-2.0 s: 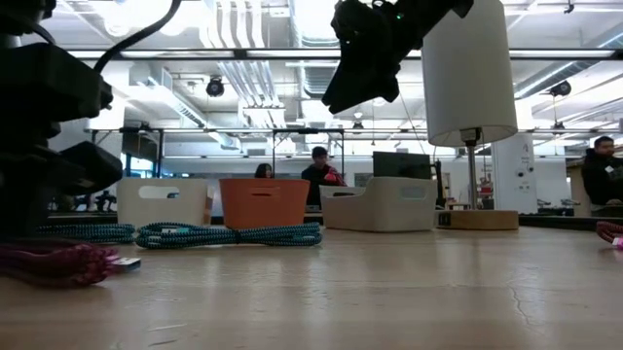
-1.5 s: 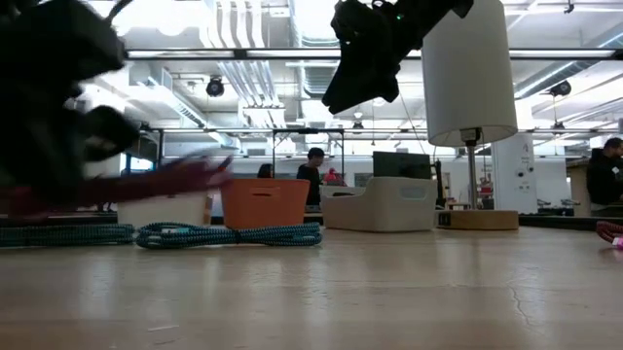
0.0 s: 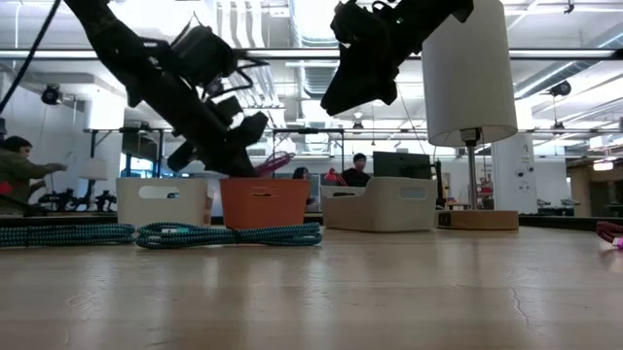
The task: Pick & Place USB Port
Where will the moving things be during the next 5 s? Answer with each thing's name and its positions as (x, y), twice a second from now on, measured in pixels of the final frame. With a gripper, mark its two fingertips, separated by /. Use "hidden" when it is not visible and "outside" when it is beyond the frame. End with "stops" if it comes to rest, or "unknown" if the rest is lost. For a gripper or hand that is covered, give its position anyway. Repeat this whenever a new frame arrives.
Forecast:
red braided USB cable: (613, 233) (613, 233) (613, 233) (613, 233) (613, 233) (613, 233) (613, 234) (581, 227) (529, 214) (455, 178) (348, 109)
robot's left gripper: (250, 176)/(252, 175) (248, 192)/(254, 190) (263, 178)/(271, 175) (298, 132)/(304, 127) (297, 115)/(302, 109) (292, 123)/(297, 118) (292, 123)/(297, 118) (292, 123)/(297, 118) (292, 123)/(297, 118) (293, 120)/(297, 115) (282, 85)/(284, 79)
robot's right gripper: (323, 107)/(328, 113) (324, 108)/(328, 113) (324, 109)/(329, 114) (378, 132)/(383, 138) (493, 154)/(507, 156) outside outside outside (600, 244)/(601, 244) (392, 147)/(393, 148) (338, 99)/(340, 99)

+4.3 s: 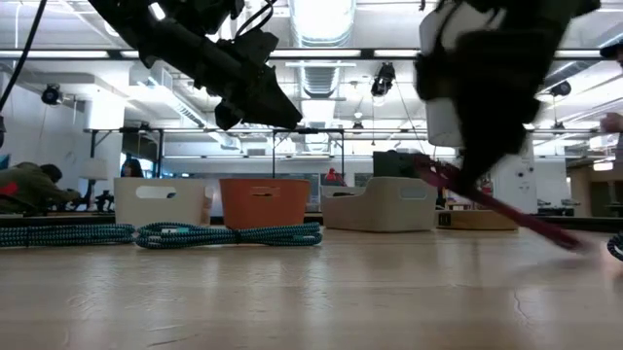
red braided USB cable: (498, 206) (391, 137) (324, 110) (288, 120) (268, 161) hidden hidden hidden hidden hidden hidden
robot's left gripper: (292, 123)/(297, 118) (290, 101)/(294, 95) (255, 79)/(257, 75) (245, 81)/(248, 78) (244, 82)/(247, 79) (243, 83)/(246, 81) (243, 83)/(246, 81) (241, 87)/(243, 84) (193, 114)/(193, 112) (73, 170)/(69, 166) (35, 218)/(30, 214)
robot's right gripper: (457, 192)/(458, 193) (354, 109)/(356, 110) (320, 98)/(322, 99) (285, 124)/(287, 125) (264, 177)/(265, 178) (258, 175)/(263, 176) (260, 178)/(269, 179) (262, 136)/(271, 139) (283, 109)/(292, 113) (297, 108)/(305, 114) (294, 100)/(301, 107)

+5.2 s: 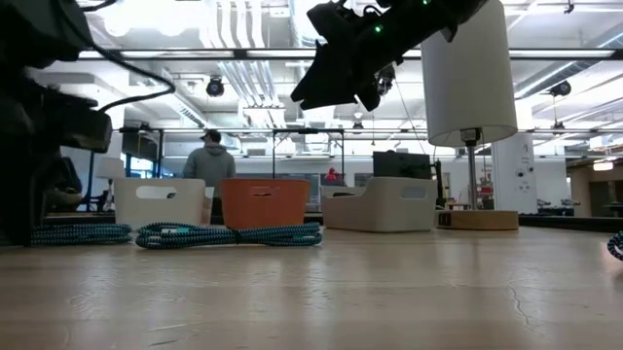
teal braided USB cable: (56, 235) (59, 233) (136, 169) (173, 144) (170, 152) (168, 168) (170, 184) hidden hidden hidden hidden
robot's left gripper: (23, 236)/(17, 234) (21, 246)/(20, 246) (150, 167)/(150, 167) (187, 133)/(189, 132) (169, 151)/(172, 151) (169, 161)/(172, 161) (167, 187)/(171, 188) (162, 195)/(172, 198) (186, 164)/(195, 167) (206, 127)/(212, 128) (215, 98)/(218, 96)
robot's right gripper: (293, 99)/(301, 106) (295, 103)/(302, 109) (295, 104)/(302, 110) (296, 105)/(302, 110) (295, 104)/(302, 111) (296, 105)/(302, 110) (296, 105)/(302, 111) (296, 105)/(302, 110) (298, 109)/(304, 114) (300, 100)/(302, 109) (307, 135)/(307, 144)

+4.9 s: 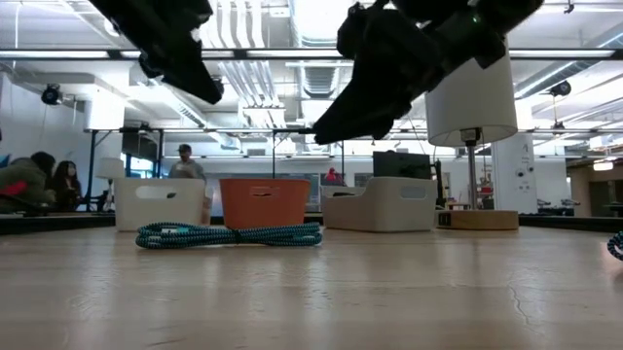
teal braided USB cable: (229, 235) (229, 235) (230, 236) (225, 230) (197, 196) (187, 174) (185, 176) (183, 178) (183, 172) (178, 140) (170, 152)
robot's left gripper: (215, 100)/(219, 98) (215, 80)/(215, 76) (196, 77)/(192, 72) (191, 117)/(188, 110) (186, 129)/(181, 121) (189, 164)/(181, 157) (188, 174)/(182, 173) (185, 174)/(185, 174) (183, 181)/(182, 181) (185, 142)/(186, 143) (176, 147)/(178, 147)
robot's right gripper: (315, 132)/(316, 140) (281, 204)/(283, 206) (261, 258)/(263, 252) (243, 234)/(243, 233) (216, 200)/(216, 200) (202, 177)/(203, 176) (202, 175)/(203, 175) (203, 176)/(205, 176) (244, 202)/(251, 195) (271, 222)/(278, 212) (270, 221)/(277, 212)

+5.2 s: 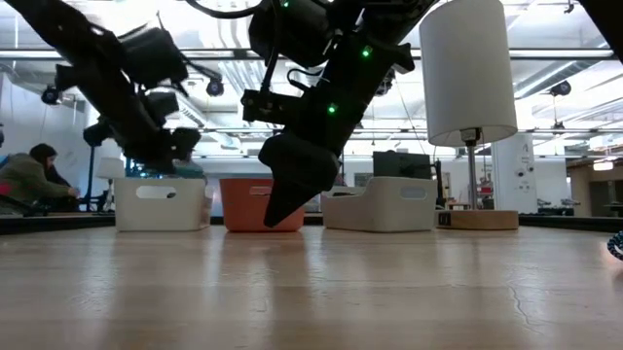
teal braided USB cable: (165, 169) (165, 183) hidden hidden hidden hidden hidden hidden hidden hidden hidden
teal braided USB cable: (617, 246) (617, 246) (617, 246) (617, 246) (617, 246) (617, 246) (605, 233) (594, 220) (516, 189) (398, 127) (320, 83)
robot's left gripper: (169, 167)/(171, 168) (160, 180)/(167, 182) (167, 175)/(177, 177) (181, 158)/(190, 160) (181, 158)/(190, 160) (181, 158)/(190, 160) (181, 158)/(190, 160) (181, 158)/(190, 160) (207, 160)/(215, 161) (253, 130)/(256, 124) (267, 94)/(266, 86)
robot's right gripper: (270, 221)/(277, 212) (269, 222)/(276, 213) (272, 182)/(280, 182) (371, 122)/(375, 131) outside outside outside outside (450, 164)/(450, 165) (370, 107)/(370, 108) (315, 56)/(315, 57)

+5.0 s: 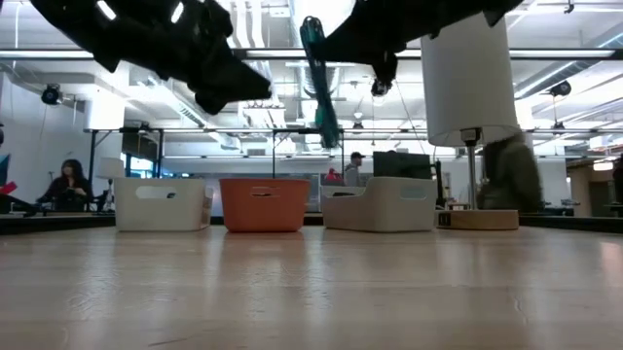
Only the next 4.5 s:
teal braided USB cable: (320, 83) (309, 73) (303, 62) (302, 63) (301, 67) (299, 75) (298, 81) (277, 93) (225, 116) (188, 151)
robot's left gripper: (267, 94)/(266, 86) (277, 52)/(276, 41) (298, 66)/(297, 56) (304, 58)/(303, 47) (314, 63)/(314, 61) (312, 73)/(312, 71) (312, 72)/(312, 70) (300, 100)/(301, 98) (236, 112)/(237, 112) (197, 146)/(199, 146)
robot's right gripper: (315, 56)/(315, 57) (306, 46)/(306, 46) (295, 35)/(296, 36) (295, 35)/(296, 37) (296, 39)/(297, 40) (301, 54)/(302, 55) (301, 53)/(304, 60) (302, 53)/(308, 64) (307, 62)/(313, 73) (307, 62)/(313, 73)

